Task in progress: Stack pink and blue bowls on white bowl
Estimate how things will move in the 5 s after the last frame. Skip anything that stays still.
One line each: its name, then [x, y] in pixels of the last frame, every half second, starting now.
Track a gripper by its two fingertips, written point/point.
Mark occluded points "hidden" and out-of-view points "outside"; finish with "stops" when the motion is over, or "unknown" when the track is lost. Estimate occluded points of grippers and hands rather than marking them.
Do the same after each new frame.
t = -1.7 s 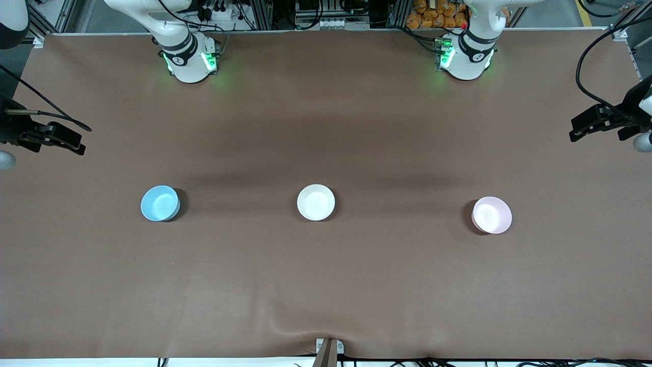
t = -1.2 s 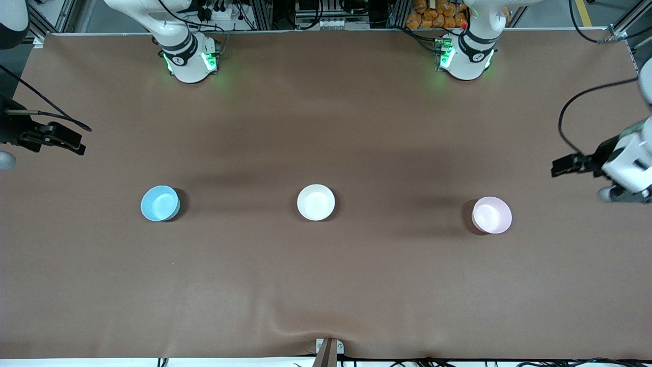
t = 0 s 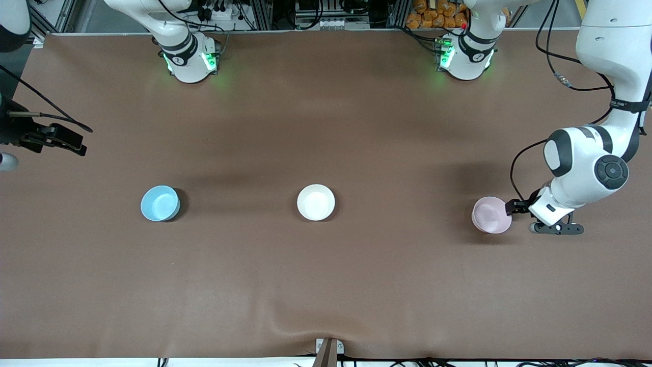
pink bowl: [492, 215] [492, 215] [490, 216] [475, 220] [440, 220] [378, 210] [335, 198] [323, 199] [316, 201] stops
blue bowl: [160, 203] [160, 203] [160, 203] [160, 203] [160, 203] [160, 203] [164, 202] [162, 193] [172, 183] [203, 177] [236, 177]
robot's left gripper: [508, 214]/[531, 215] [507, 216]/[522, 217] [508, 218]/[510, 218] [498, 223]/[498, 223] [462, 221]/[463, 221] [394, 208]/[395, 207] [350, 197]/[351, 196] [334, 197]/[335, 196] [333, 200]/[334, 200] [331, 201]/[332, 201] [325, 209]/[341, 208]
robot's right gripper: [44, 150]/[84, 152] [74, 188]/[107, 192] [103, 205]/[133, 209] [132, 204]/[158, 207] [137, 202]/[163, 205] [145, 199]/[160, 201] [151, 201]/[152, 201] [141, 195]/[142, 195] [155, 181]/[156, 181] [189, 173]/[190, 173] [223, 170]/[224, 170]

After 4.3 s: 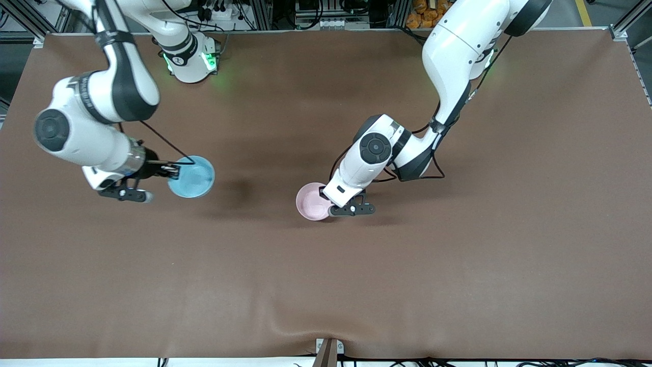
blue bowl: [191, 176] [223, 177] [256, 177] [286, 181] [306, 190] [312, 195] [315, 199] stops
robot's left gripper: [331, 201]/[332, 201] [328, 204]/[337, 204] [344, 217]/[372, 214] [413, 232]/[445, 229] [457, 227]/[491, 225] [524, 180]/[564, 178] [551, 130]/[597, 127] [563, 117]/[610, 116] [560, 134]/[605, 134] stops
robot's right gripper: [176, 176]/[177, 176] [210, 171]/[211, 171] [242, 169]/[243, 169] [274, 177]/[275, 178] [293, 184]/[294, 184] [299, 189]/[300, 190] [302, 191]/[303, 192] [298, 190]/[309, 195] [254, 190]/[279, 201] [177, 183]/[204, 192] [110, 158]/[142, 163]

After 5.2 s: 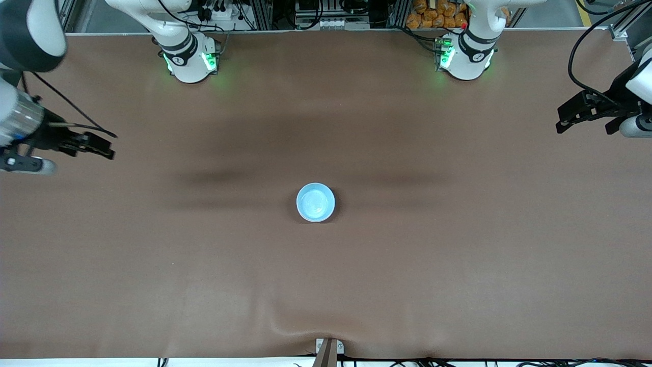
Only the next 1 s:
robot's right gripper: [77, 153]/[111, 156] [25, 134]/[69, 137] [34, 135]/[75, 140]

